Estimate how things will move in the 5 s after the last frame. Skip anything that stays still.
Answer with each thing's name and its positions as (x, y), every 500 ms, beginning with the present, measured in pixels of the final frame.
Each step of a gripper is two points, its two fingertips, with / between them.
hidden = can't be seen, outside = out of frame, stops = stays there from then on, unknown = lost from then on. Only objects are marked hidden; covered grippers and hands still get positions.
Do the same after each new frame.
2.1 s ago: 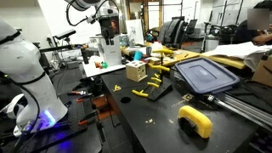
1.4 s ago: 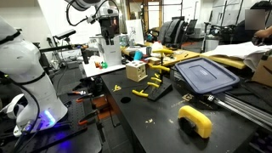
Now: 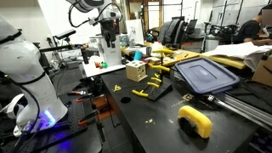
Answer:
gripper: (114, 48)/(109, 47) (113, 55)/(110, 53) (115, 61)/(114, 58) (116, 73)/(115, 69) (118, 81)/(117, 77) (119, 84)/(115, 80) (118, 86)/(114, 81) (117, 89)/(115, 83) (118, 89)/(117, 84) (120, 90)/(119, 85) (120, 90)/(120, 85)

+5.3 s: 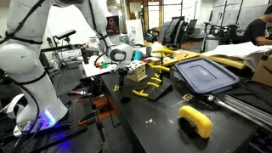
yellow T-handle hex key: (118, 87) (118, 86) (118, 86) (116, 83) (111, 72) (106, 62) (107, 54) (111, 51) (114, 51) (115, 53) (116, 55)
gripper: (120, 89)/(120, 85) (121, 87)/(121, 86) (121, 87)/(121, 87) (119, 83)/(119, 83) (114, 73)/(114, 72) (109, 62)/(109, 62) (110, 54)/(110, 54) (114, 50)/(113, 50) (117, 52)/(116, 52) (118, 54)/(118, 54) (119, 56)/(118, 56)

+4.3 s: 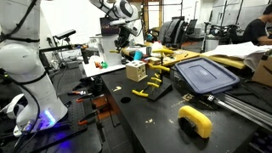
yellow T-handle hex key: (115, 52) (116, 54) (118, 56) (120, 56) (122, 57) (124, 59) (124, 58) (125, 57) (127, 59) (129, 62) (130, 64)
gripper: (118, 53)/(117, 53) (118, 55)/(118, 55) (120, 58)/(119, 58) (123, 57)/(122, 57) (124, 58)/(123, 58) (125, 61)/(124, 61) (126, 60)/(125, 60) (126, 58)/(125, 59) (127, 57)/(126, 57) (129, 57)/(128, 58) (133, 56)/(127, 60)

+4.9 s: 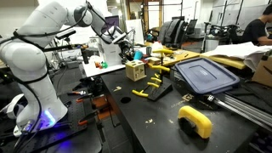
gripper: (132, 57)/(127, 60) (135, 51)/(126, 56) (135, 48)/(126, 51) (130, 58)/(125, 56) (125, 61)/(123, 57) (116, 67)/(118, 60) (119, 70)/(124, 62) (127, 68)/(131, 59) (130, 73)/(133, 65) (132, 72)/(133, 69) (132, 69)/(133, 69)

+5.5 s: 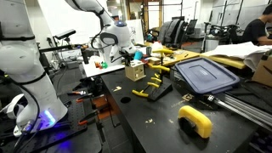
gripper: (130, 66)/(130, 66) (127, 63)/(127, 63) (128, 57)/(128, 57) (129, 56)/(129, 56) (130, 57)/(129, 57) (129, 56)/(127, 56) (128, 55)/(126, 53) (131, 60)/(128, 56) (133, 63)/(127, 60) (133, 62)/(124, 59) (133, 66)/(124, 63)

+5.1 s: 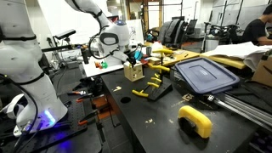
gripper: (133, 67)/(124, 64) (133, 67)/(124, 64) (133, 68)/(124, 64) (137, 69)/(128, 66) (138, 68)/(130, 66) (138, 68)/(131, 66) (137, 67)/(134, 66) (137, 67)/(131, 65) (136, 66)/(128, 64) (137, 65)/(129, 62) (135, 64)/(128, 60)

